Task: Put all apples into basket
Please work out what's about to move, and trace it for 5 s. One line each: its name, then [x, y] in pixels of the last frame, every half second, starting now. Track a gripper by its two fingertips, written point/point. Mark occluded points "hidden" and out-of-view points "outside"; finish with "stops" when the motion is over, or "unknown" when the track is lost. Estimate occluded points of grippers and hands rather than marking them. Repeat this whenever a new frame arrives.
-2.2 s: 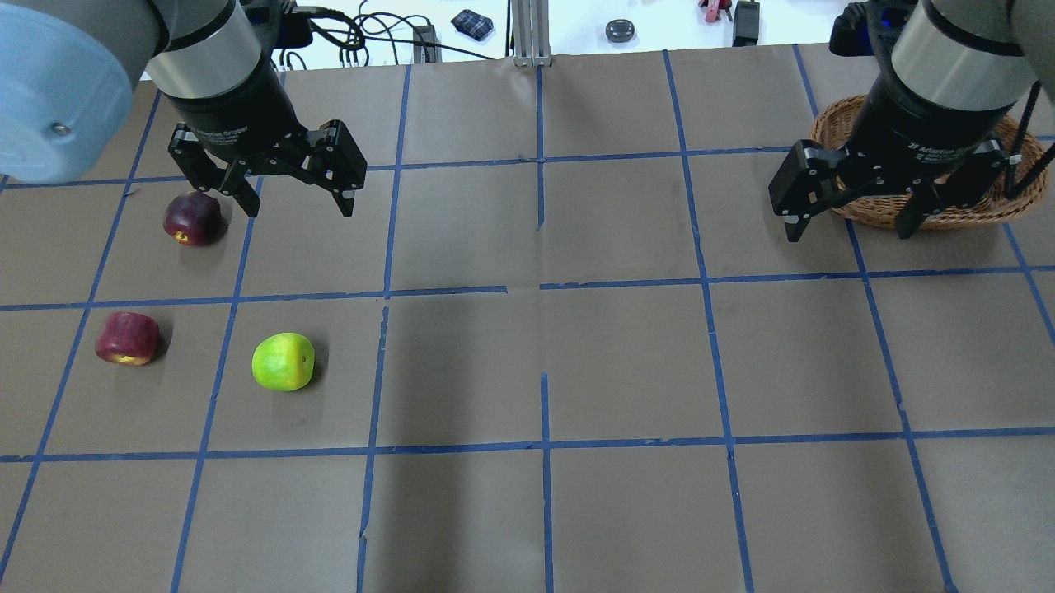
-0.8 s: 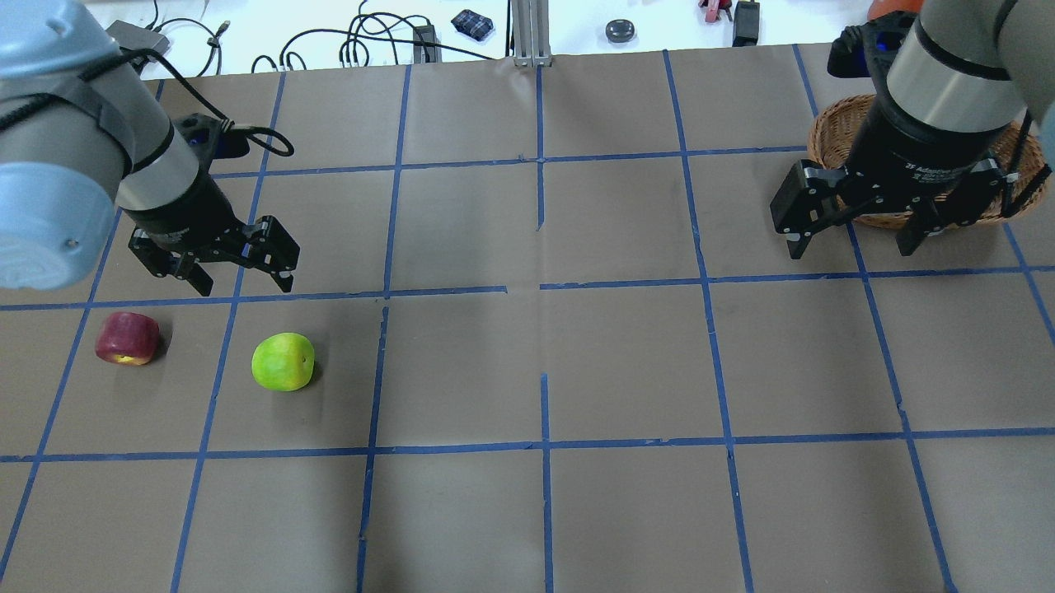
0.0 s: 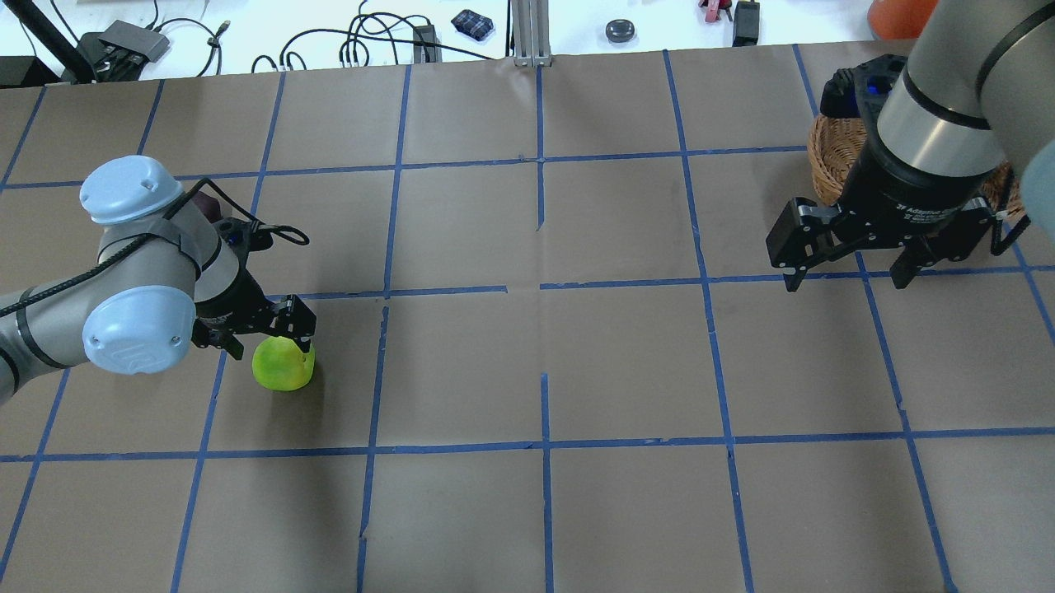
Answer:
green apple: [283, 361] [286, 355] [334, 316] [450, 288] [524, 279] [529, 275] stops
robot's left gripper: [250, 360]/[310, 353] [265, 362]/[311, 357] [310, 318]/[354, 303] [446, 299]/[486, 279] [508, 286]/[546, 264] [486, 272]/[539, 246] [379, 255]/[440, 244] [210, 269]/[274, 271] [74, 301]/[133, 310] [94, 339]/[149, 347] [113, 339]/[157, 345]
robot's right gripper: [792, 289]/[890, 287] [795, 290]/[893, 289] [798, 254]/[898, 253] [774, 215]/[869, 217] [792, 213]/[887, 210] [767, 195]/[849, 192] [697, 207]/[771, 202] [567, 249]/[629, 233] [528, 272]/[586, 255] [509, 281]/[565, 263] [508, 287]/[561, 268]

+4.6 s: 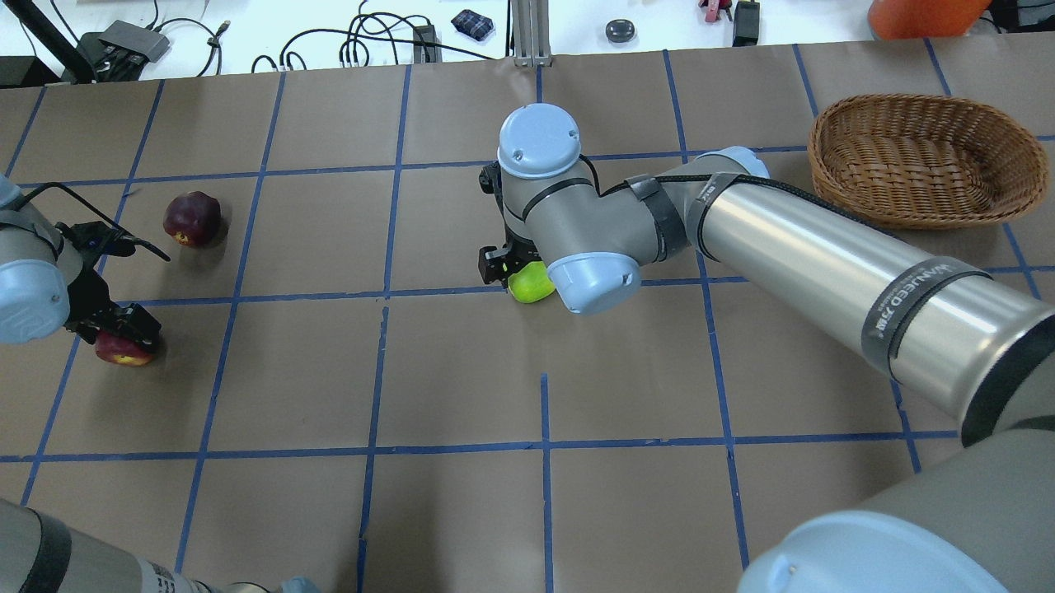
green apple: [531, 275] [537, 272] [600, 205] [769, 119] [951, 126] [986, 149] [990, 175] stops
red apple: [129, 338] [130, 330] [210, 295] [374, 262] [494, 273] [526, 276] [541, 277] stops
robot's left gripper: [98, 340]/[153, 348] [115, 336]/[160, 341] [185, 304]/[233, 296] [357, 273]/[406, 256] [484, 281]/[529, 265] [515, 294]/[562, 277] [486, 265]/[540, 243] [360, 224]/[418, 206] [219, 224]/[281, 222] [135, 204]/[191, 212] [156, 213]/[207, 221]
robot's right gripper: [507, 283]/[562, 264] [509, 282]/[561, 264] [565, 216]/[609, 205] [740, 117]/[790, 115] [935, 123]/[984, 115] [985, 171]/[1031, 162] [978, 167]/[1029, 157] [955, 144]/[1014, 131] [797, 146]/[859, 142] [609, 198]/[672, 192] [522, 243]/[580, 232]

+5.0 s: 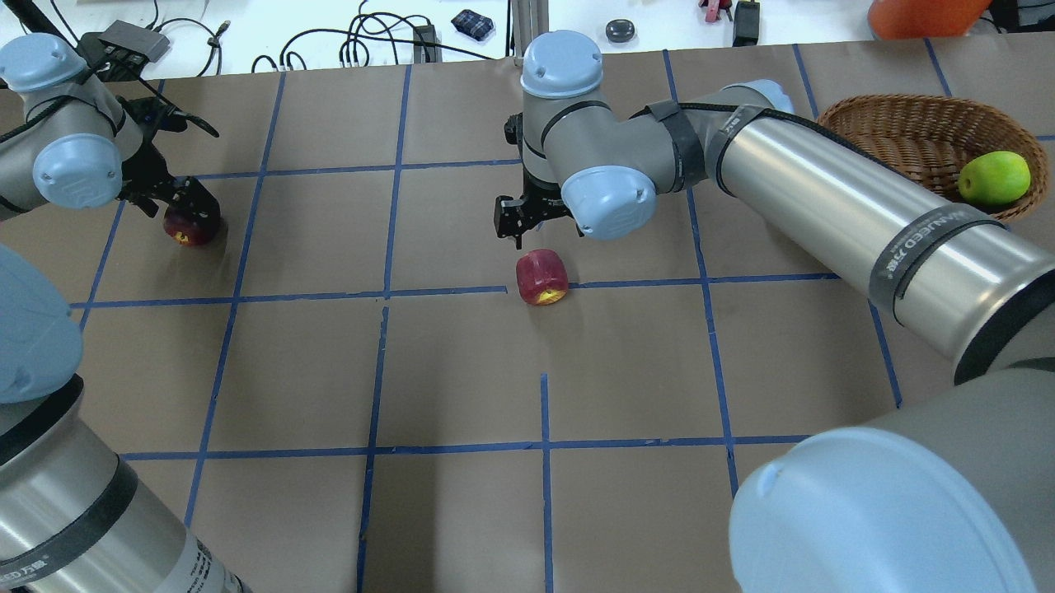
red apple: [542, 277] [543, 277] [546, 278] [593, 231] [710, 183] [900, 150] [932, 166] [924, 169] [921, 168] [921, 168] hidden
dark red apple: [193, 219] [194, 220] [203, 224] [267, 254] [360, 274] [485, 281] [533, 295] stops
robot's left gripper: [156, 214]/[207, 222] [169, 223]/[215, 229] [183, 230]/[224, 234] [234, 263]/[279, 257] [332, 290]/[381, 276] [471, 288]/[518, 272] [512, 307]/[558, 294] [509, 285]/[567, 271] [470, 245]/[536, 238] [366, 233]/[443, 227] [287, 239]/[368, 239]
robot's right gripper: [522, 244]/[579, 233] [520, 282]/[577, 272] [517, 293]/[573, 285] [527, 258]/[573, 253] [682, 170]/[733, 169] [884, 150]/[941, 148] [904, 170]/[957, 167] [895, 170]/[957, 165] [859, 148]/[925, 137] [696, 172]/[758, 158] [548, 250]/[608, 240]

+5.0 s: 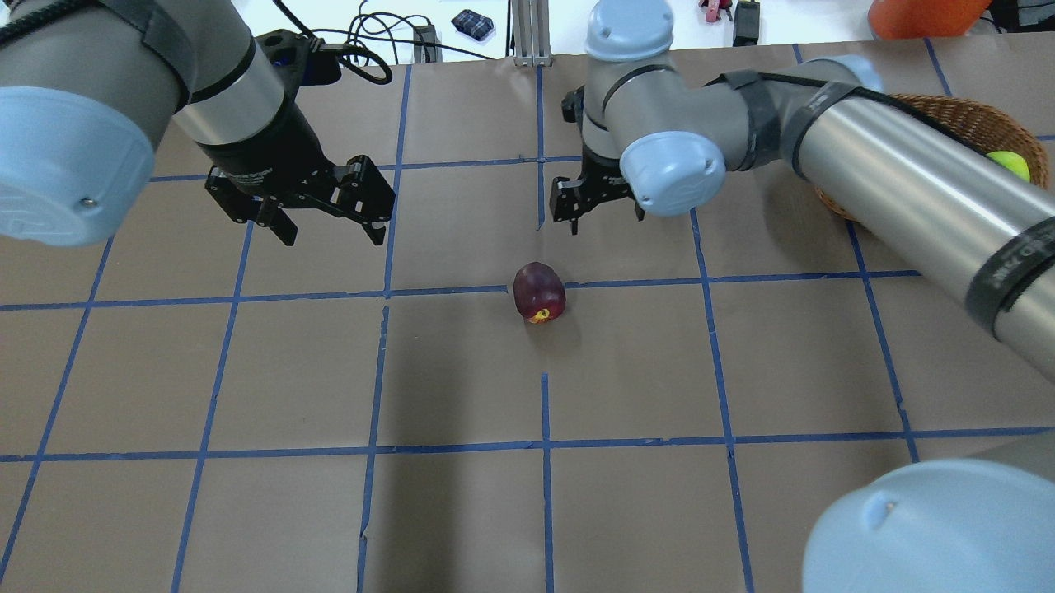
dark red apple: [539, 293] [539, 294] [537, 290] [567, 235] [729, 158] [853, 136] [871, 150] [863, 149] [855, 146] [854, 145] hidden
robot's left gripper: [286, 239]/[367, 239] [253, 236]/[335, 234] [243, 237]/[326, 235] stops
robot's right gripper: [547, 252]/[606, 241] [515, 288]/[572, 281] [511, 289]/[557, 286] [537, 224]/[581, 224] [722, 117]/[768, 120] [835, 132]/[880, 131] [842, 147]/[885, 144] [842, 146]/[901, 142] [871, 138]/[942, 137] [836, 188]/[922, 187] [755, 215]/[845, 216]

